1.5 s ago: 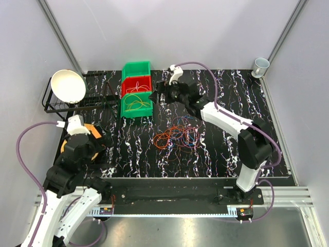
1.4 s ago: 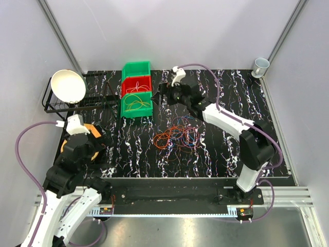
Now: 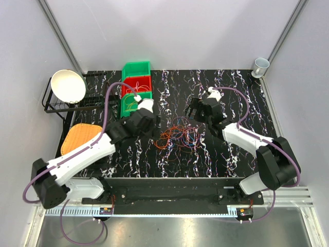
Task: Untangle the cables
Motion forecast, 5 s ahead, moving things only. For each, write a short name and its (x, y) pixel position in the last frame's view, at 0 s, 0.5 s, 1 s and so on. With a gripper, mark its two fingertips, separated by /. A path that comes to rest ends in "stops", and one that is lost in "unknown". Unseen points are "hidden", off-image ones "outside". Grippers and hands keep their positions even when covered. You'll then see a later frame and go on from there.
orange cable: (169, 137) (169, 137) (169, 137) (169, 137) (169, 137) (168, 129) (167, 102) (140, 132) (142, 148) (144, 150) (144, 151)
left gripper: (159, 136)/(159, 119) (165, 137)/(167, 123) (170, 138)/(174, 127) (174, 138)/(179, 129) (175, 133)/(178, 130) (173, 112)/(174, 110) (156, 81)/(157, 78) (144, 113)/(145, 110) (139, 134)/(141, 132) (145, 145)/(148, 143) (147, 151)/(155, 145)

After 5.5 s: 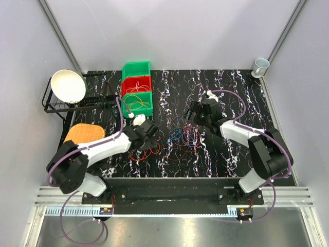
orange cable: (144, 151) (144, 151) (142, 150) (152, 138) (152, 123) (148, 99) (144, 79) (143, 65) (142, 61) (141, 59) (143, 68)
left gripper: (147, 150)/(157, 144) (150, 149)/(157, 143) (152, 146)/(155, 143) (151, 138)/(153, 137) (146, 125)/(148, 123) (144, 106)/(146, 104) (141, 83)/(143, 81) (140, 70)/(142, 68) (141, 64)/(140, 60) (143, 61)/(138, 53) (146, 54)/(135, 42)
right gripper: (185, 115)/(189, 121) (184, 115)/(188, 121) (184, 115)/(188, 122) (181, 116)/(185, 122) (179, 116)/(185, 122) (180, 115)/(185, 122) (182, 113)/(189, 121) (182, 114)/(188, 122) (180, 115)/(187, 122) (179, 116)/(186, 123) (178, 116)/(184, 123)

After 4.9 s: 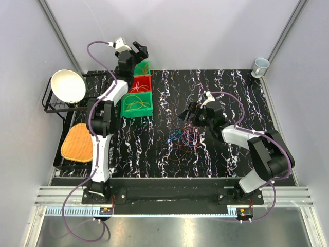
pink cable: (188, 134) (188, 134) (188, 134) (188, 134) (188, 134) (188, 134) (188, 134) (187, 131) (183, 107) (173, 114) (171, 122)
left gripper: (146, 54)/(135, 43) (145, 55)/(135, 40) (147, 70)/(138, 53) (155, 102)/(151, 84) (169, 119)/(169, 102) (173, 120)/(174, 110) (174, 122)/(176, 118) (174, 115)/(175, 113) (171, 83)/(172, 80) (162, 99)/(163, 96) (158, 111)/(160, 109)
right gripper: (178, 116)/(185, 123) (177, 116)/(184, 122) (177, 115)/(184, 122) (181, 115)/(187, 121) (191, 112)/(195, 118) (191, 114)/(195, 120) (191, 114)/(195, 120) (191, 114)/(195, 120) (191, 114)/(195, 120) (192, 113)/(196, 119) (187, 114)/(192, 120)

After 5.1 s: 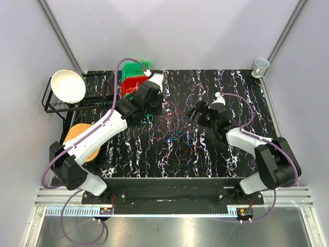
pink cable: (171, 123) (163, 129) (163, 128) (163, 123) (163, 122) (163, 121) (164, 120) (165, 118) (166, 115) (168, 101) (171, 105)
left gripper: (158, 113)/(159, 111) (146, 122)/(148, 121) (146, 122)/(149, 120) (150, 112)/(153, 111) (153, 109)/(155, 108) (155, 108)/(157, 107) (156, 107)/(158, 105) (157, 101)/(158, 90) (160, 93)/(159, 72) (153, 103)/(153, 91) (167, 111)/(167, 94)
right gripper: (187, 114)/(192, 120) (176, 114)/(184, 120) (168, 100)/(176, 106) (166, 122)/(175, 125) (166, 127)/(175, 130) (169, 127)/(177, 130) (171, 127)/(176, 130) (170, 116)/(173, 118) (168, 101)/(170, 103) (167, 90)/(168, 92) (169, 90)/(170, 92)

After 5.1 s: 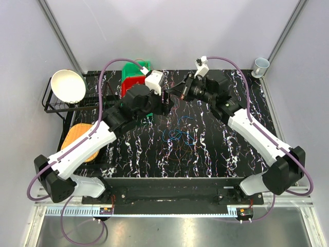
pink cable: (171, 106) (172, 112) (169, 102) (164, 92) (156, 73) (143, 62) (140, 68) (139, 77) (139, 84) (138, 86) (138, 88)
left gripper: (169, 112)/(169, 95) (167, 104)/(168, 100) (162, 98)/(163, 95) (160, 86)/(161, 83) (151, 66)/(152, 64) (141, 58)/(143, 56) (138, 58)/(140, 57) (137, 69)/(139, 67) (137, 80)/(139, 78) (137, 84)/(140, 83) (136, 93)/(139, 91)
right gripper: (169, 91)/(171, 92) (168, 94)/(170, 95) (182, 92)/(191, 100) (188, 103)/(194, 109) (189, 107)/(194, 114) (187, 109)/(193, 115) (186, 110)/(192, 116) stops

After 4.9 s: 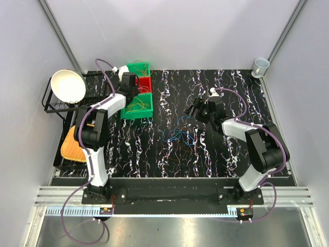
left gripper: (136, 94)/(138, 93) (138, 86)/(140, 85) (139, 87)/(142, 85) (138, 90)/(143, 86) (139, 77)/(139, 64) (143, 83)/(138, 65) (154, 110)/(155, 96) (159, 127)/(164, 115) (163, 134)/(168, 123) (176, 140)/(183, 130) (184, 146)/(191, 137)

